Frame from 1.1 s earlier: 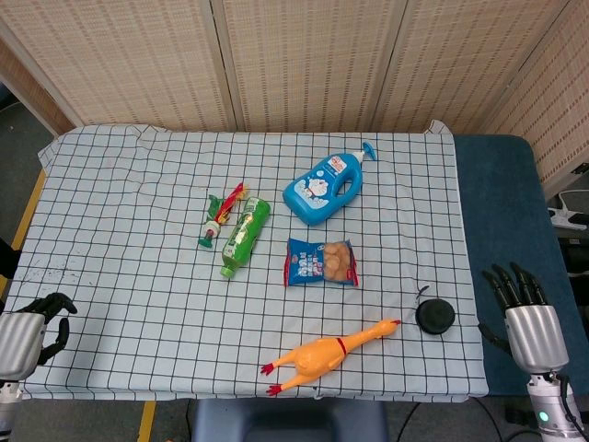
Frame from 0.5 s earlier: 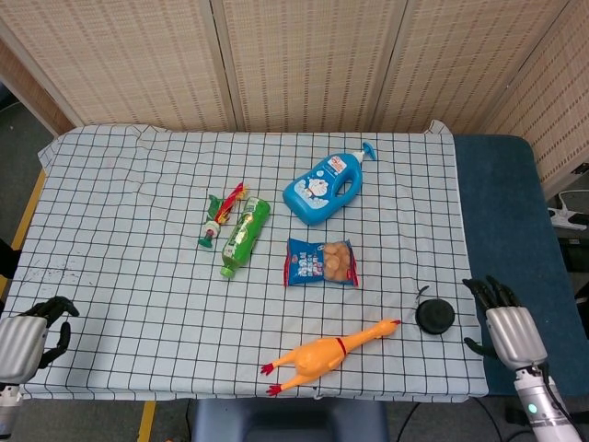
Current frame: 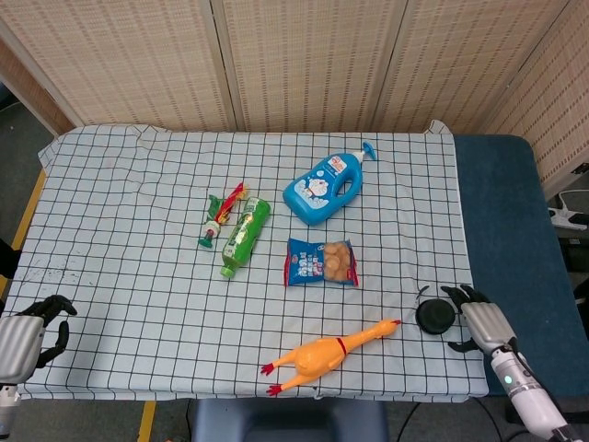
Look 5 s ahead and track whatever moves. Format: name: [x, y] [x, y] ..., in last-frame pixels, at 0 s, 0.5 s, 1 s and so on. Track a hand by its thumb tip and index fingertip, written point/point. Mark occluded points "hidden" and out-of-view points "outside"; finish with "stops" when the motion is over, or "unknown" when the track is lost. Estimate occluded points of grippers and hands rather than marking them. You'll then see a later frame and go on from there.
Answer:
black dice cup lid: [435, 316] [435, 316] [435, 316] [442, 314] [426, 285] [438, 288] [453, 283] [427, 296] [451, 289] [445, 282] [430, 283]
black dice cup base with white dice: [433, 316] [433, 316] [433, 316] [439, 314] [423, 286] [435, 289] [450, 283] [425, 296] [449, 289] [443, 283] [428, 283]
right robot hand: [448, 343]/[442, 287] [434, 336]/[424, 283] [433, 337]/[421, 293] [439, 334]/[433, 296] [422, 308]/[416, 266] [429, 310]/[429, 264] [451, 305]/[443, 262] [424, 320]/[417, 273] [444, 311]/[445, 266] [443, 306]/[437, 260] [429, 309]/[420, 260]

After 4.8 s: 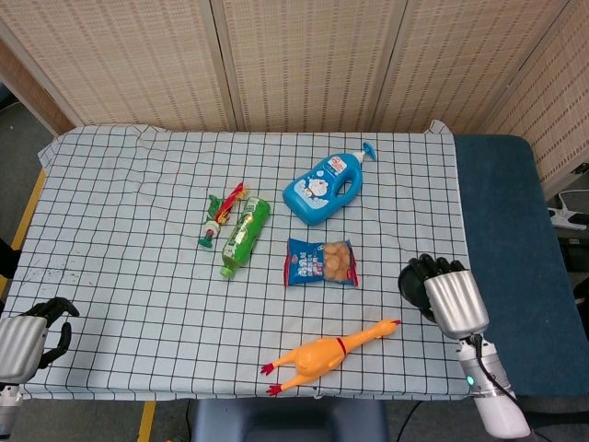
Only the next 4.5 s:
black dice cup lid: [421, 285] [444, 282] [431, 294] [443, 299] [453, 301] [452, 304] [452, 304] [460, 300] [484, 294] [484, 294]
black dice cup base with white dice: [420, 285] [441, 282] [429, 294] [441, 299] [451, 301] stops
right robot hand: [422, 311]/[410, 262] [440, 305]/[435, 259] [428, 316]/[422, 273] [439, 318]/[435, 278] [450, 322]/[445, 282] [457, 321]/[452, 274] [459, 320]/[456, 276] [467, 317]/[465, 281] [490, 313]/[492, 273] [495, 316]/[502, 262]

